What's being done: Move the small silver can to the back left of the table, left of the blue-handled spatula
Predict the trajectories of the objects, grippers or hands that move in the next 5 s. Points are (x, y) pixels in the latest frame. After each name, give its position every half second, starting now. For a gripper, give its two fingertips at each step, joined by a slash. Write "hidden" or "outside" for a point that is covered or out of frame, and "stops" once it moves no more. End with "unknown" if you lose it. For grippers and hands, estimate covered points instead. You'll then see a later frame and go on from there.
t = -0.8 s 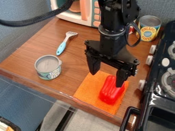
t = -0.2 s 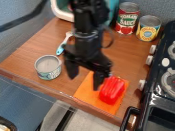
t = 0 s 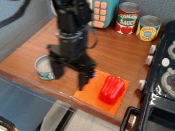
small silver tuna can: (48, 67) (48, 67) (48, 66) (47, 63) (46, 61) (46, 58) (45, 58) (52, 58) (53, 57) (52, 57) (42, 52)
black robot gripper: (58, 79)/(81, 90) (45, 86)/(68, 95) (35, 87)/(57, 94) (27, 82)/(49, 87) (18, 76)/(40, 79) (11, 71)/(32, 71) (7, 65)/(28, 64) (25, 69)/(47, 71) (43, 76)/(65, 78) (42, 74)/(62, 73) (29, 71)/(49, 67)

